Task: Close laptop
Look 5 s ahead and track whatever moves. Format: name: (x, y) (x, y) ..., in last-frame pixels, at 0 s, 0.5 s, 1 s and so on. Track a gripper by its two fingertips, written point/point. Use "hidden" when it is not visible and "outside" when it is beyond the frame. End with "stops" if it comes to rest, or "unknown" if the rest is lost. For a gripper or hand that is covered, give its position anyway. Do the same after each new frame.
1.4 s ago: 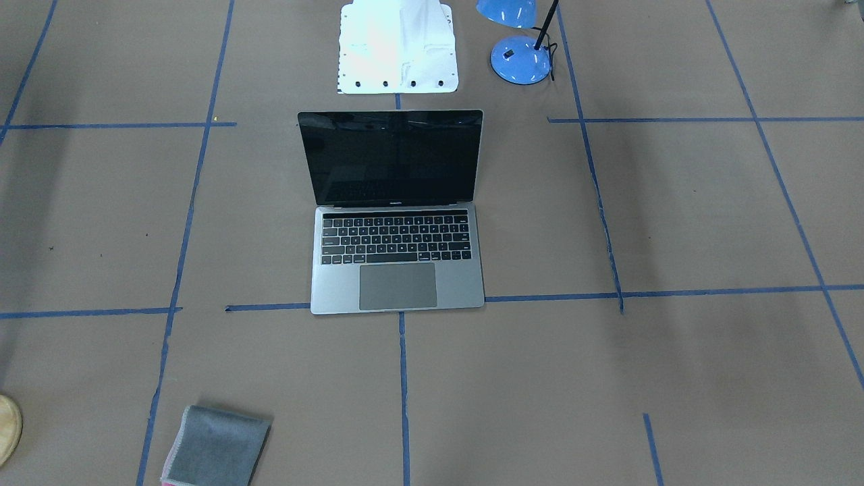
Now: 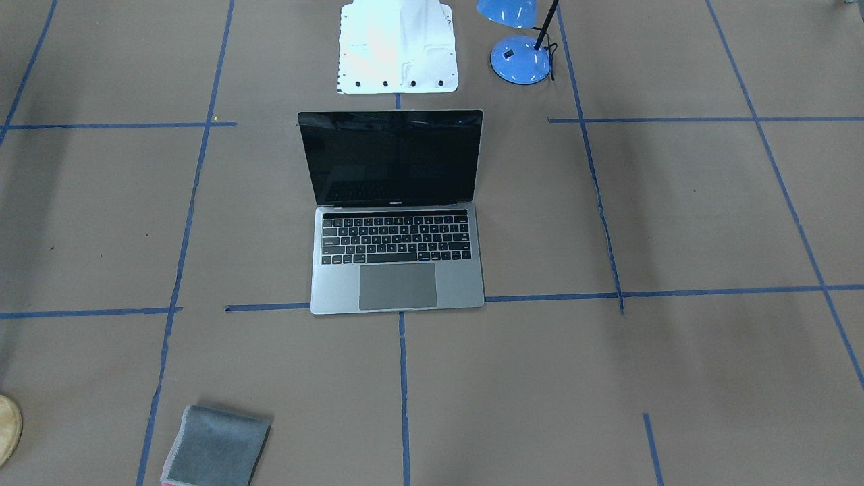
robot's left gripper: outside outside outside outside/(838, 120) (677, 74)/(636, 70) (505, 43)/(505, 43) (455, 46)/(455, 46) (441, 77)/(441, 77) (438, 94)/(438, 94) (439, 108)/(439, 108) (442, 134)/(442, 134)
robot's right gripper: outside outside outside outside (36, 101)/outside (154, 81)/(154, 81) (270, 82)/(270, 82) (322, 92)/(322, 92) (338, 108)/(338, 108) (336, 122)/(336, 122) (336, 134)/(336, 134)

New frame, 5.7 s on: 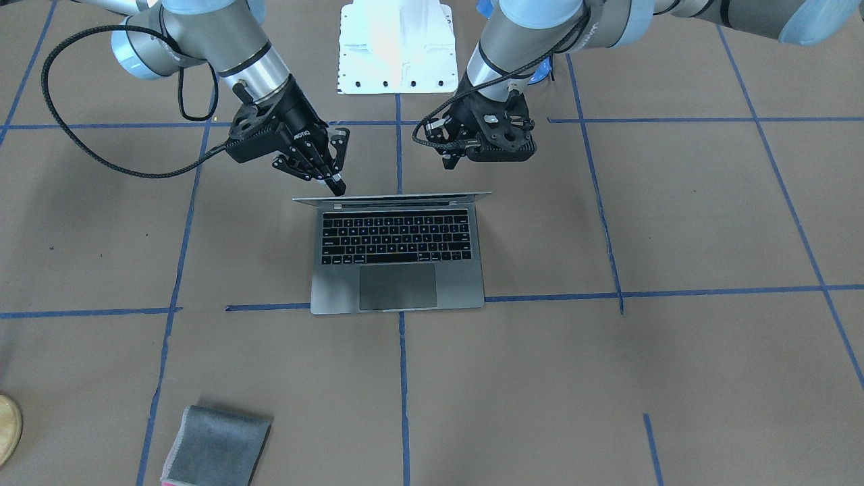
robot's left gripper: (447, 166)/(447, 166) (444, 207)/(444, 207) (443, 234)/(443, 234) (443, 253)/(443, 253) (449, 277)/(448, 277) (450, 280)/(450, 280) (456, 273)/(439, 275) (560, 251)/(512, 254) (733, 217)/(676, 213) outside/(853, 188) outside
robot's right gripper: (342, 194)/(342, 194) (341, 225)/(341, 225) (342, 247)/(342, 247) (346, 264)/(346, 264) (346, 272)/(346, 272) (344, 275)/(344, 275) (336, 264)/(325, 266) (254, 213)/(198, 220) (84, 189)/(13, 201) outside outside

